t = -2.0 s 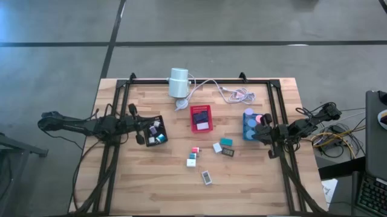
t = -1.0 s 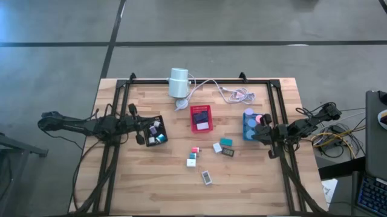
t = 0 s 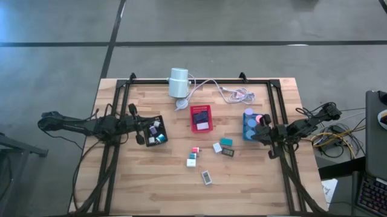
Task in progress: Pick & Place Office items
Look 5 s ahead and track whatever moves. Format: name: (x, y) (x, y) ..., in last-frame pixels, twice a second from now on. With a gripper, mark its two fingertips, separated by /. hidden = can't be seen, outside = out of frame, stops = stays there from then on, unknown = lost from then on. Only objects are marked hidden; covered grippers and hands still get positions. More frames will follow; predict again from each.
robot's left gripper: (155, 119)/(155, 119) (155, 119)/(155, 119) (153, 117)/(153, 117) (151, 112)/(151, 112) (151, 111)/(151, 111) (151, 112)/(151, 112) stops
robot's right gripper: (252, 137)/(252, 137) (252, 137)/(252, 137) (251, 137)/(251, 137) (249, 133)/(249, 133) (242, 128)/(242, 128) (235, 140)/(235, 140) (232, 150)/(234, 145) (230, 153)/(234, 144) (229, 156)/(232, 147) stops

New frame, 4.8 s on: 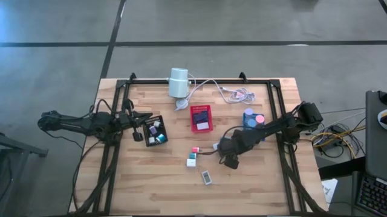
robot's right gripper: (229, 158)/(232, 148) (230, 159)/(231, 152) (227, 160)/(228, 155) (215, 152)/(215, 147) (231, 136)/(229, 130) (244, 134)/(242, 128) (249, 134)/(247, 128) stops

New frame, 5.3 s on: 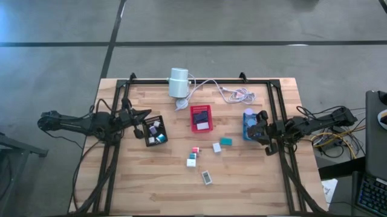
black digital thermometer: (251, 131) (247, 124) hidden hidden hidden hidden hidden hidden hidden (202, 125) (202, 125)
robot's right gripper: (250, 136)/(248, 130) (244, 128)/(244, 122) (232, 115)/(234, 110) (211, 120)/(212, 114) (204, 128)/(204, 122) (204, 127)/(205, 122) (204, 128)/(204, 123) (204, 129)/(204, 122) (203, 122)/(203, 115) (211, 113)/(210, 108) (232, 119)/(232, 119)

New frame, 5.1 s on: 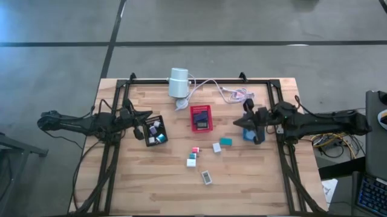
robot's left gripper: (152, 112)/(152, 112) (152, 112)/(152, 112) (151, 109)/(151, 109) (152, 110)/(152, 110) (153, 111)/(153, 111) (154, 112)/(154, 112) (174, 130)/(174, 130) (192, 158)/(192, 161) (193, 158)/(194, 169) (191, 157)/(191, 171) (189, 159)/(190, 171)
robot's right gripper: (234, 122)/(234, 122) (241, 119)/(241, 119) (243, 118)/(243, 118) (241, 120)/(241, 120) (242, 122)/(242, 122) (244, 121)/(244, 121) (244, 117)/(244, 117) stops

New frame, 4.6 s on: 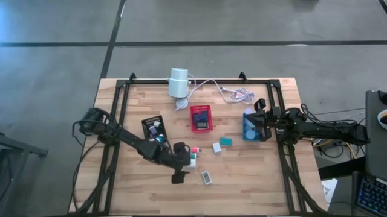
large white charger: (191, 163) (191, 163) (191, 163) (191, 163) (191, 163) (186, 156) (174, 140) (161, 125) (155, 119) (154, 121) (153, 123)
robot's left gripper: (191, 159)/(190, 173) (188, 158)/(189, 171) (188, 157)/(189, 170) (189, 158)/(190, 170) (190, 158)/(191, 168) (189, 163)/(190, 169) (187, 154)/(187, 162) (159, 125)/(160, 132) (148, 117)/(149, 123) (152, 123)/(153, 129) (152, 123)/(153, 129)

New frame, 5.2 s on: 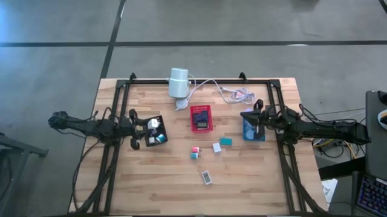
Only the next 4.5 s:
large white charger: (153, 124) (152, 124) (152, 125) (151, 126) (152, 129) (152, 131) (152, 131) (153, 131) (156, 132) (157, 132)
robot's left gripper: (152, 123)/(153, 129) (153, 123)/(153, 129) (152, 125)/(153, 131) (149, 125)/(151, 130) (150, 129)/(153, 134) (149, 130)/(152, 135) (149, 130)/(152, 135) (149, 131)/(152, 135) (150, 127)/(156, 137) (166, 130)/(166, 140)

